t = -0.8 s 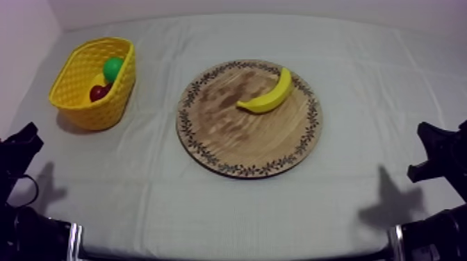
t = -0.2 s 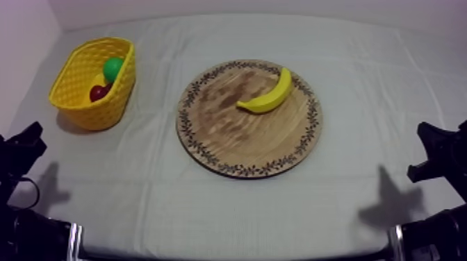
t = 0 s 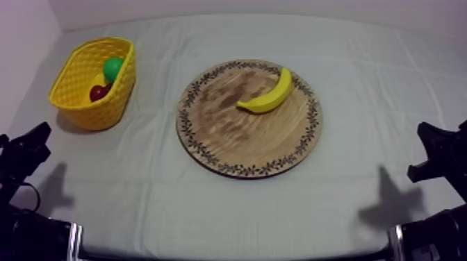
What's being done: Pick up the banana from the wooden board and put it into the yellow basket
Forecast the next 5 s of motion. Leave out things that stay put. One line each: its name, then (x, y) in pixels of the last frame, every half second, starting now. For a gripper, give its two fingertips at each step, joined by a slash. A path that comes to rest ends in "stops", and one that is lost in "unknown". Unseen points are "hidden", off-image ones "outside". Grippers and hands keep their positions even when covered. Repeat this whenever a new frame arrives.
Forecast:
robot's left gripper: (50, 129)/(50, 129) (64, 125)/(64, 125) (86, 78)/(86, 78) (152, 17)/(152, 17) (230, 5)/(230, 5) (227, 10)/(254, 21) (223, 28)/(267, 51) (244, 55)/(282, 81) (254, 80)/(287, 106) (263, 92)/(282, 106) (265, 94)/(276, 102)

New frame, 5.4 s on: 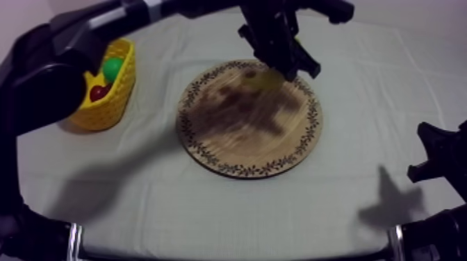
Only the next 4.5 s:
yellow banana: (274, 71) (230, 46) (167, 31) (92, 34) (67, 45) (78, 62) (91, 81) (99, 85) stops
dark red round fruit: (98, 94) (98, 94) (98, 94) (98, 94) (98, 94) (98, 94) (97, 95) (90, 91) stops
robot's left gripper: (271, 69)/(284, 77) (256, 31)/(272, 38) (173, 24)/(187, 26) (90, 29)/(103, 27) (66, 39)/(78, 36) (81, 61)/(92, 59) (84, 72)/(108, 69) (73, 67)/(107, 64) (56, 56)/(82, 52) (40, 92)/(53, 89)

